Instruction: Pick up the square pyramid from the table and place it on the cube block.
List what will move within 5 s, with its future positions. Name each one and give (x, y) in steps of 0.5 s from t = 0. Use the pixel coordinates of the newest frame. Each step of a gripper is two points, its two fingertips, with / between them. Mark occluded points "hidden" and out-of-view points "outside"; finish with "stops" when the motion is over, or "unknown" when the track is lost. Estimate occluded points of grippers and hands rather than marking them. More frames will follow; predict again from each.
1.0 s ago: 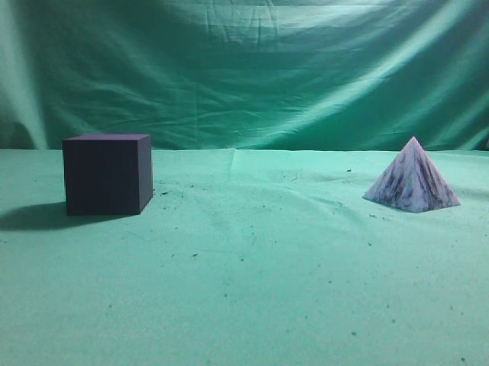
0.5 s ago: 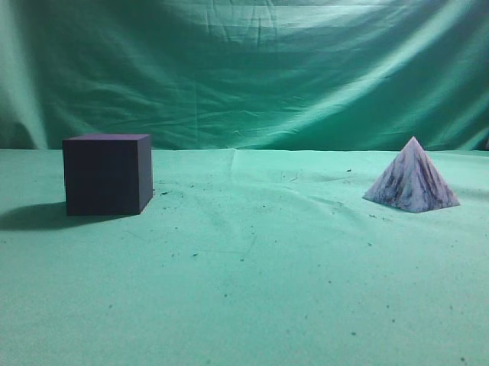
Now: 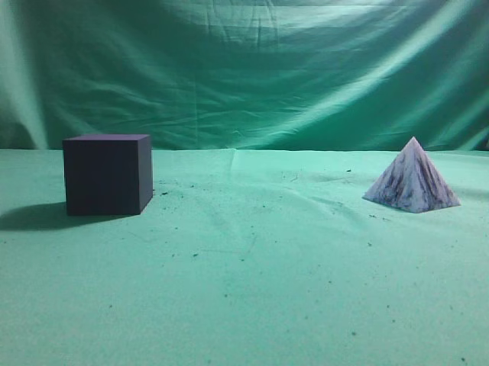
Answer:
marbled white square pyramid: (413, 181) (413, 181) (413, 181) (412, 181) (412, 181) (411, 181) (369, 162) (264, 113) (159, 63) (95, 45) (102, 80)
black robot gripper: outside outside outside outside outside outside (336, 187)/(401, 174) (231, 134)/(300, 126) (127, 82)/(199, 78) (55, 47)/(134, 47) (41, 43)/(134, 48)

